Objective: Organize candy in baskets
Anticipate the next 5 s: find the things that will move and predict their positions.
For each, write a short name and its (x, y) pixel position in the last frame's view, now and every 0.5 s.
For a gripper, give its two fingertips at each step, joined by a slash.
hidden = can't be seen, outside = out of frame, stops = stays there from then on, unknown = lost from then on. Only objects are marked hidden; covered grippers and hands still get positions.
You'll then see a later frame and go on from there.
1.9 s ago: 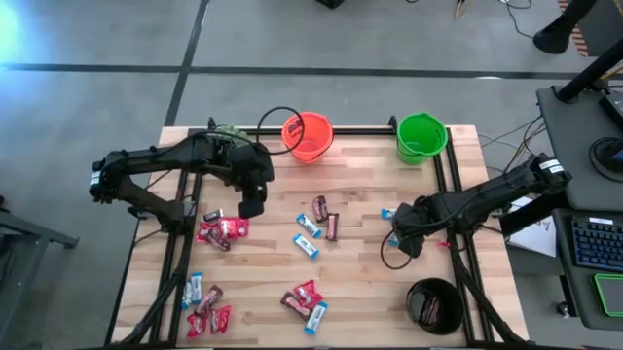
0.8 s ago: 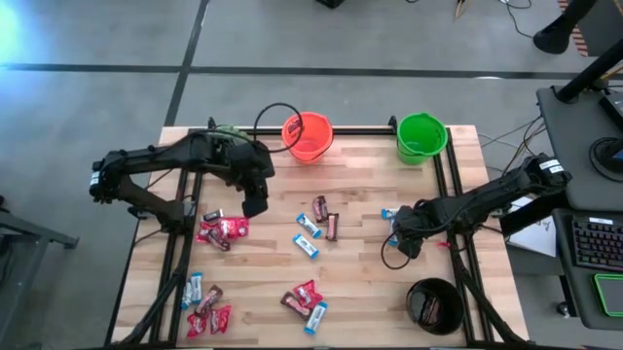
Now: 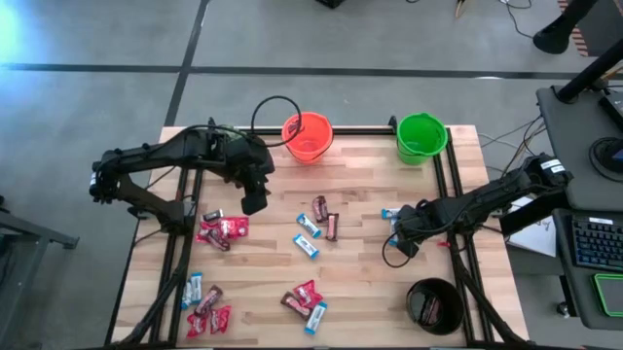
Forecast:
robot's left gripper: (267, 183)/(270, 193) (266, 183)/(269, 193) (266, 183)/(268, 193) (264, 183)/(266, 194) (262, 184)/(263, 195) (262, 184)/(262, 195) (261, 185)/(261, 195) (258, 185)/(258, 196) (258, 185)/(258, 196) (257, 185)/(257, 196) (262, 192)/(263, 202)
robot's right gripper: (413, 234)/(413, 234) (410, 238)/(410, 238) (407, 234)/(407, 234) (400, 207)/(400, 207) (402, 172)/(402, 172) (416, 150)/(416, 150) (420, 140)/(420, 140) (416, 137)/(416, 137) (416, 135)/(417, 135) (415, 130)/(418, 129) (409, 121)/(412, 120)

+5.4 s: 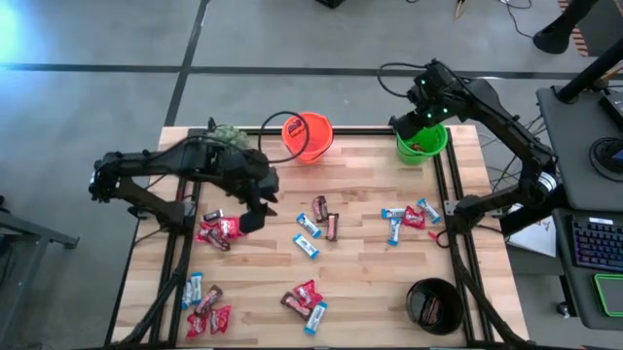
robot's left gripper: (277, 204)/(277, 214) (283, 226)/(282, 240) (285, 254)/(281, 268) (300, 267)/(295, 282) (298, 280)/(294, 295) (296, 294)/(289, 309) (297, 292)/(291, 306) (300, 293)/(295, 308) (299, 294)/(295, 308) (298, 294)/(293, 309) (297, 299)/(292, 313)
robot's right gripper: (406, 124)/(409, 122) (406, 124)/(408, 123) (407, 126)/(409, 124) (407, 126)/(409, 124) (410, 130)/(412, 129) (410, 131)/(413, 130) (410, 131)/(413, 130) (410, 131)/(413, 130) (409, 133)/(411, 131) (413, 138)/(416, 137) (415, 146)/(417, 145)

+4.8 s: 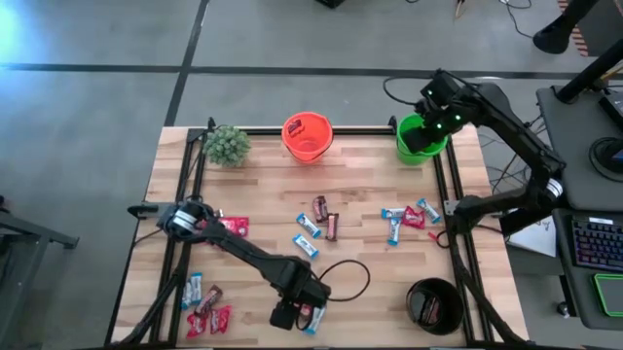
brown candy bar: (296, 305) (296, 305) (296, 305) (296, 305) (296, 305) (296, 305) (296, 305) hidden hidden (334, 234) (336, 223)
robot's left gripper: (295, 295)/(290, 309) (297, 297)/(292, 311) (295, 299)/(290, 313) (295, 297)/(289, 311) (296, 297)/(291, 311) (293, 297)/(289, 309) (288, 307)/(288, 308) (292, 305)/(292, 305) (311, 268)/(311, 268) (328, 231)/(328, 231) (331, 220)/(331, 220)
robot's right gripper: (412, 145)/(414, 144) (419, 145)/(421, 144) (423, 148)/(426, 147) (424, 148)/(427, 147) (424, 148)/(427, 147) (423, 148)/(426, 147) (423, 148)/(426, 147) (421, 152)/(423, 152) (427, 161)/(429, 160) (433, 165)/(434, 164) (423, 161)/(425, 159)

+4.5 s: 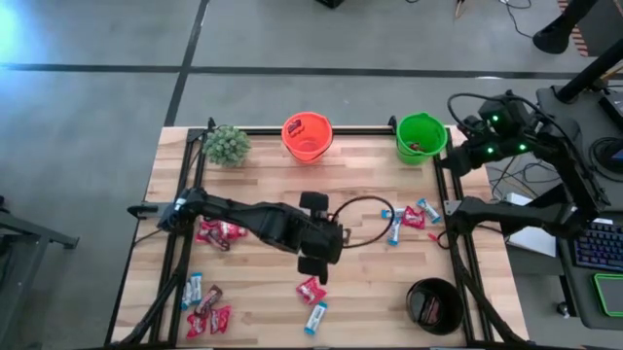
brown candy bar: (334, 234) (336, 223) (339, 212) (338, 213) (335, 213) (332, 212) (329, 208) (329, 208) (329, 208) (334, 202) (340, 196)
robot's left gripper: (328, 231)/(328, 231) (331, 220)/(331, 220) (332, 213)/(332, 213) (330, 213)/(331, 214) (326, 213)/(326, 213) (321, 212)/(321, 212) (320, 208)/(320, 209) (320, 208)/(320, 209) (319, 208)/(319, 208) (325, 199)/(325, 199) (333, 193)/(333, 193)
robot's right gripper: (433, 165)/(434, 164) (423, 161)/(425, 159) (411, 177)/(411, 175) (407, 176)/(408, 175) (403, 175)/(404, 173) (398, 184)/(399, 182) (397, 190)/(398, 188) (396, 186)/(397, 184) (391, 198)/(393, 194) (372, 197)/(375, 193) (355, 194)/(357, 189)

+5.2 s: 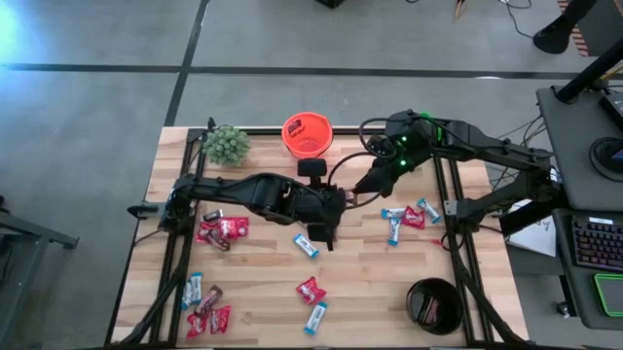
brown candy bar: (343, 196) (349, 192) (349, 192) (349, 192) (349, 193) (354, 192) (374, 194) (398, 210) hidden hidden hidden
robot's left gripper: (335, 192)/(335, 192) (341, 186)/(341, 187) (342, 186)/(342, 187) (342, 187)/(342, 187) (342, 186)/(342, 188) (340, 181)/(341, 191) (329, 180)/(330, 193) (324, 181)/(325, 194) (321, 181)/(321, 194) (317, 181)/(317, 194) (314, 181)/(314, 194)
robot's right gripper: (354, 192)/(356, 188) (350, 192)/(352, 188) (349, 191)/(351, 187) (349, 192)/(350, 191) (350, 194)/(350, 193) (357, 192)/(358, 192) (377, 194)/(377, 193) (406, 208)/(406, 207) (437, 233)/(438, 232) (448, 260)/(449, 258) (452, 297)/(453, 295)

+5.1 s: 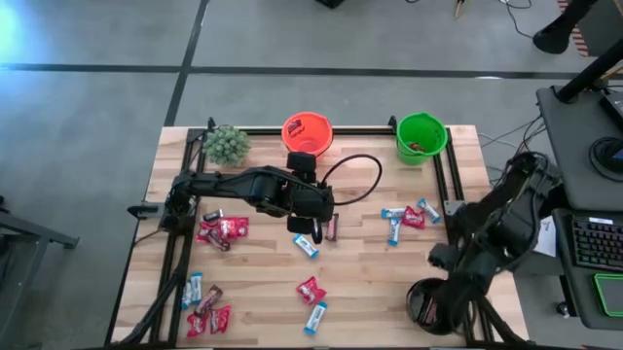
robot's left gripper: (314, 181)/(314, 194) (314, 181)/(313, 194) (312, 182)/(311, 195) (309, 183)/(308, 196) (297, 185)/(297, 199) (273, 174)/(276, 188) (236, 186)/(241, 197) (226, 197)/(233, 207) (222, 201)/(231, 209) (221, 201)/(231, 208) (220, 207)/(231, 212)
robot's right gripper: (453, 303)/(454, 301) (455, 315)/(456, 313) (456, 318)/(460, 313) (450, 316)/(456, 307) (420, 292)/(425, 284) (419, 270)/(424, 260) (419, 265)/(424, 255) (412, 255)/(417, 245) (400, 235)/(407, 226) (394, 223)/(401, 214) (392, 221)/(399, 211)

